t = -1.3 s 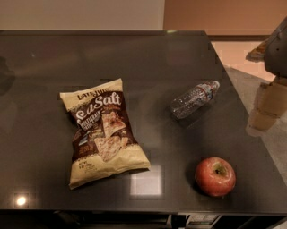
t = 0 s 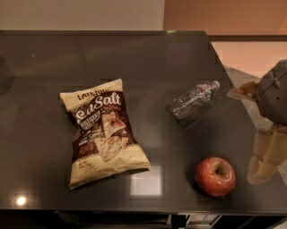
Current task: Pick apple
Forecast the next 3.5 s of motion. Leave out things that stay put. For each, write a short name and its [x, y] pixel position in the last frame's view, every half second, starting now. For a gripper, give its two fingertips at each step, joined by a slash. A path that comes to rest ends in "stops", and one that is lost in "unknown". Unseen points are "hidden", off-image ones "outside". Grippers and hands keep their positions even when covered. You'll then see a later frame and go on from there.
red apple: [215, 177] [215, 177] [215, 177] [215, 176] [214, 175] [215, 159] [217, 137] [219, 120]
robot gripper: [228, 94]/[253, 182] [217, 115]/[246, 205] [209, 129]/[240, 217] [208, 142]/[230, 208] [207, 155]/[221, 198] [207, 139]/[221, 182] [210, 116]/[224, 159] [213, 98]/[226, 142]

